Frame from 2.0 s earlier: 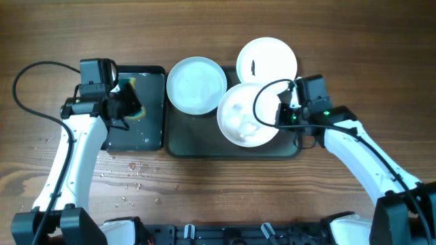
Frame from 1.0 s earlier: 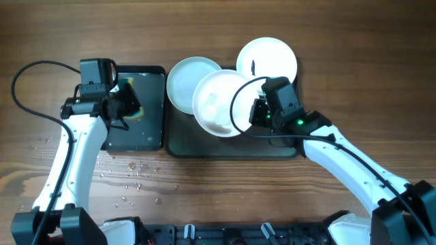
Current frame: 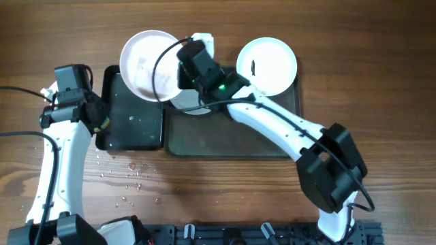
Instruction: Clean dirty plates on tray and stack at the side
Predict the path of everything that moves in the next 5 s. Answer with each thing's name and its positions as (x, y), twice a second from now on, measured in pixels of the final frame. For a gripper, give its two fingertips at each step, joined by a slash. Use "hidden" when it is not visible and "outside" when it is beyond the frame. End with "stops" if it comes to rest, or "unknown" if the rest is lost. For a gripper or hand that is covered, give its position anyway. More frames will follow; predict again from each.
pinkish white plate: (154, 65) (142, 66) (120, 52) (108, 42) (117, 47) (137, 62) (162, 71) (191, 74) (206, 78) (199, 84) (197, 86)
green and yellow sponge: (97, 113) (97, 113) (97, 113) (97, 113) (97, 113) (98, 113) (101, 112) (105, 109) stops
robot's left gripper: (89, 115)/(90, 115) (90, 115)/(91, 115) (91, 115)/(91, 115) (91, 115)/(91, 115) (91, 115)/(91, 115) (91, 115)/(92, 115) (93, 114)/(93, 114) (99, 109)/(100, 109) stops
robot's right gripper: (187, 65)/(188, 65) (173, 59)/(173, 59) (145, 36)/(145, 35) (132, 29)/(132, 29) (134, 29)/(135, 29) (165, 58)/(165, 58) (203, 49)/(203, 49) (242, 60)/(242, 60) (236, 72)/(236, 72) (222, 74)/(225, 74) (219, 78)/(233, 76)

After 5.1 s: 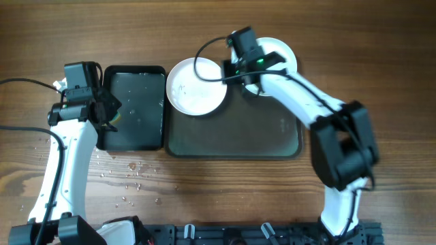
greenish white plate: (266, 67) (266, 67) (266, 67) (266, 67) (266, 67) (266, 67) (266, 67) (266, 67) (264, 72) (261, 92) (258, 113)
robot's right gripper: (223, 71)/(239, 69) (277, 59)/(296, 60) (294, 65)/(306, 67) (290, 63)/(302, 64) (292, 68)/(297, 68) (292, 68)/(297, 68) (293, 64)/(296, 64) (293, 63)/(296, 63) (295, 73)/(296, 73) (300, 103)/(301, 103) (288, 112)/(288, 112)

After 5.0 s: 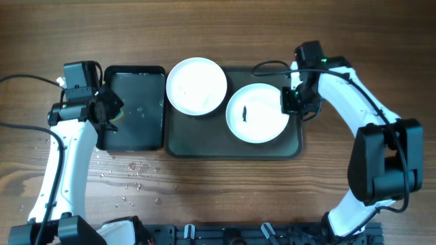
green and yellow sponge: (111, 104) (120, 96) (143, 103) (142, 114) (141, 113) (140, 113) (141, 114) (136, 110) (120, 79) stops
robot's left gripper: (104, 106)/(105, 106) (120, 98)/(120, 98) (143, 104)/(143, 104) (135, 114)/(152, 109) (141, 113)/(141, 113) (129, 115)/(144, 111) (136, 118)/(142, 116) (135, 113)/(135, 113) (121, 91)/(121, 91) stops
robot's right gripper: (288, 112)/(288, 112) (277, 105)/(291, 106) stops

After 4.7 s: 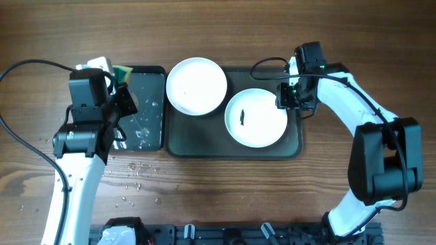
green and yellow sponge: (119, 78) (120, 79) (130, 94) (134, 95) (138, 97) (138, 78) (175, 82) (212, 87) (233, 92) (235, 94) (240, 97)
robot's left gripper: (121, 91)/(121, 91) (121, 92)/(121, 91) (129, 98)/(130, 98) (137, 110)/(137, 109) (140, 104)/(140, 104) (138, 75)/(138, 75) (203, 79)/(203, 79) (219, 87)/(219, 87) (235, 92)/(235, 92) (235, 94)/(235, 94) (240, 96)/(240, 96)
robot's right gripper: (277, 103)/(292, 104) (277, 103)/(292, 103) (277, 103)/(293, 103) (276, 103)/(293, 103) (277, 105)/(293, 105) (277, 108)/(294, 109) (280, 116)/(294, 117) (282, 114)/(307, 118) (289, 118)/(293, 118) (287, 117)/(291, 118) (287, 122)/(287, 122)

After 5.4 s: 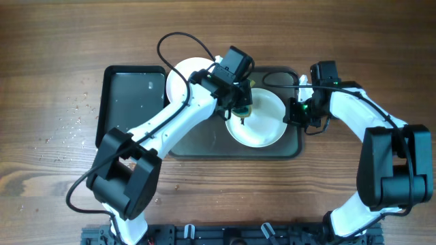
green and yellow sponge: (243, 99) (242, 106) (242, 111) (247, 113) (254, 114) (261, 114) (254, 112) (249, 113) (263, 117) (249, 103) (190, 88)
robot's left gripper: (243, 99)/(243, 99) (243, 107)/(243, 107) (242, 112)/(243, 112) (248, 113)/(249, 113) (257, 114)/(257, 114) (270, 119)/(270, 119) (247, 111)/(248, 111) (244, 114)/(245, 114) (274, 122)/(274, 122) (255, 98)/(255, 98) (189, 90)/(189, 90)

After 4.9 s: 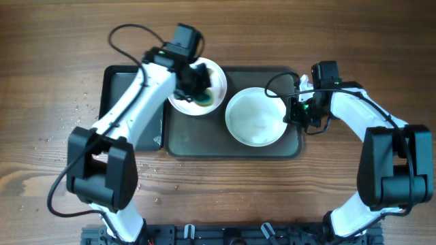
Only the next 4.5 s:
greenish white plate: (256, 116) (256, 116) (256, 116) (256, 116) (256, 116) (256, 116) (256, 115) (256, 116) (255, 113) (241, 104)
green and yellow sponge: (202, 87) (146, 92) (141, 101) (135, 109) (132, 114) stops
robot's left gripper: (203, 89)/(204, 89) (145, 93)/(145, 93) (136, 108)/(136, 108) (126, 118)/(141, 114) (71, 94)/(100, 71) (58, 101)/(85, 75) stops
robot's right gripper: (285, 121)/(285, 121) (285, 120)/(285, 120) (285, 120)/(285, 120) (285, 120)/(285, 120) (285, 120)/(285, 120) (285, 117)/(285, 117) (281, 116)/(288, 118) (285, 119)/(285, 119) (285, 121)/(286, 121) (277, 117)/(277, 117)

